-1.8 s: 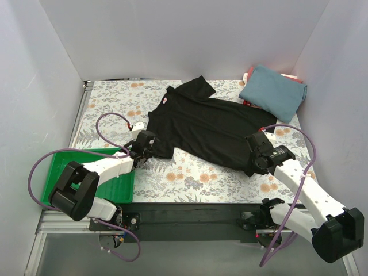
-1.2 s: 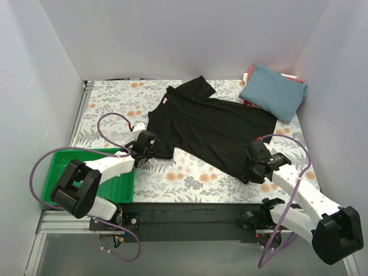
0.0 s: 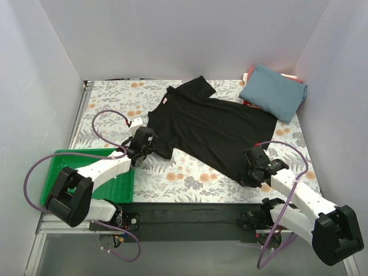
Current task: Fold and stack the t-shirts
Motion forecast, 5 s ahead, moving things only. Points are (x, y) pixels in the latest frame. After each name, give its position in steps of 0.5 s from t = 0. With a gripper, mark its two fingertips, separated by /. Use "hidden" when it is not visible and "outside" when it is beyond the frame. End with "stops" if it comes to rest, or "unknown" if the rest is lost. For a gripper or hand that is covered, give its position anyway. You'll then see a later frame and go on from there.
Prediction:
robot's left gripper: (147, 146)/(148, 145) (144, 136)/(145, 136) (143, 140)/(144, 140) (147, 136)/(148, 135) (156, 116)/(157, 116) (164, 101)/(165, 101) (169, 98)/(170, 98) (165, 97)/(179, 94) (148, 114)/(162, 110) (141, 124)/(155, 119) (141, 126)/(153, 121)
robot's right gripper: (243, 184)/(243, 184) (244, 186)/(244, 186) (243, 187)/(243, 187) (247, 182)/(247, 182) (252, 172)/(252, 172) (257, 162)/(257, 162) (259, 160)/(259, 160) (256, 157)/(265, 160) (253, 153)/(268, 159) (249, 163)/(263, 168) (248, 167)/(260, 172)

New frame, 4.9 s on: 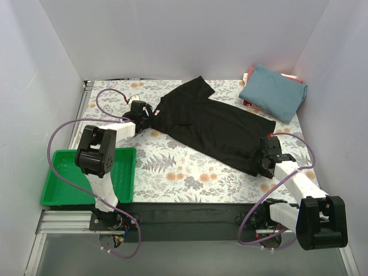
robot's left gripper: (140, 126)/(153, 121) (149, 124)/(152, 123) (147, 125)/(148, 124) (139, 126)/(152, 121) (163, 123)/(175, 120) (173, 127)/(184, 124) (179, 125)/(190, 123) (181, 126)/(193, 125) (187, 123)/(199, 122) (200, 118)/(211, 118) (198, 117)/(210, 117)
robot's right gripper: (248, 167)/(261, 173) (252, 169)/(254, 170) (254, 171)/(254, 171) (250, 168)/(262, 174) (245, 152)/(256, 156) (242, 149)/(253, 152) stops

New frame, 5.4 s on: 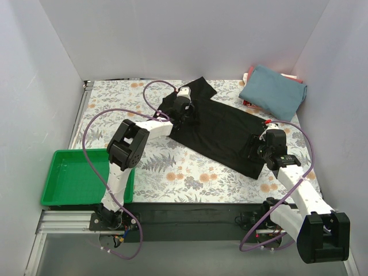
black t-shirt: (212, 127) (212, 127) (212, 127) (212, 127) (212, 127) (212, 127) (212, 129) (206, 137) (204, 144) (203, 147) (202, 148)
robot's left gripper: (188, 114)/(199, 114) (187, 116)/(199, 116) (189, 116)/(201, 116) (194, 112)/(206, 113) (198, 108)/(209, 109) (171, 116)/(183, 115) (168, 120)/(180, 117) (160, 130)/(172, 127) (159, 140)/(172, 137) (160, 139)/(175, 136) (166, 104)/(182, 102)
robot's right gripper: (240, 151)/(252, 154) (239, 153)/(251, 156) (239, 153)/(250, 156) (239, 154)/(250, 157) (238, 155)/(249, 158) (234, 156)/(245, 158) (232, 158)/(242, 160) (230, 167)/(240, 170) (229, 174)/(239, 177) (232, 167)/(243, 170) (246, 133)/(260, 137)

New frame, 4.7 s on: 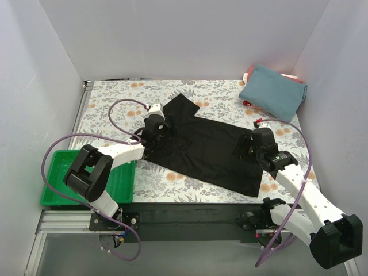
black t-shirt: (202, 148) (202, 148) (202, 148) (202, 148) (204, 150) (206, 154) stops
robot's left gripper: (162, 130)/(178, 128) (164, 108)/(179, 106) (162, 125)/(177, 123) (161, 131)/(176, 128) (161, 138)/(175, 134) (163, 145)/(178, 142) (160, 153)/(174, 149) (159, 124)/(175, 120) (160, 111)/(175, 109) (159, 108)/(173, 105) (159, 107)/(174, 105)
robot's right gripper: (233, 153)/(245, 156) (247, 134)/(260, 138) (243, 149)/(255, 153) (246, 147)/(257, 153) (254, 146)/(264, 152) (258, 149)/(270, 155) (258, 148)/(270, 155) (262, 130)/(272, 136) (265, 125)/(272, 129) (261, 130)/(267, 133) (261, 131)/(267, 134)

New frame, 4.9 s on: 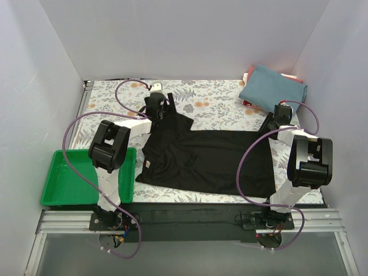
black t-shirt: (205, 157) (205, 157) (205, 157) (205, 157) (205, 157) (205, 155) (204, 142) (204, 140) (205, 143) (205, 146) (206, 148)
robot's left gripper: (159, 108)/(173, 106) (161, 104)/(176, 103) (163, 105)/(176, 105) (164, 109)/(174, 109) (170, 111)/(173, 111) (169, 107)/(170, 107) (167, 88)/(168, 88) (162, 99)/(163, 99) (158, 112)/(159, 112) (158, 115)/(159, 115) (158, 129)/(159, 130)
robot's right gripper: (261, 131)/(267, 134) (263, 134)/(264, 134) (263, 134)/(263, 134) (263, 133)/(263, 133) (263, 133)/(263, 133) (262, 133)/(262, 133) (263, 115)/(263, 115) (263, 119)/(263, 119) (264, 128)/(264, 128) (265, 132)/(265, 132) (267, 139)/(267, 139)

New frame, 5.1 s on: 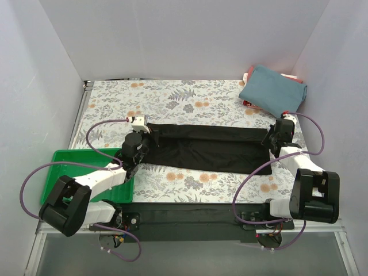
robot's left gripper: (158, 131)/(159, 131) (151, 139)/(160, 138) (152, 129)/(166, 128) (166, 132)/(179, 132) (171, 135)/(180, 135) (177, 138)/(179, 138) (181, 142)/(183, 142) (183, 146)/(184, 146) (182, 149)/(193, 149) (178, 140)/(193, 139) (169, 145)/(183, 144)
robot's right gripper: (267, 141)/(267, 141) (266, 144)/(271, 147) (256, 124)/(267, 128) (245, 132)/(255, 134) (245, 131)/(255, 134) (244, 131)/(254, 134) (243, 132)/(253, 134) (240, 133)/(250, 135) (238, 134)/(248, 136) stops

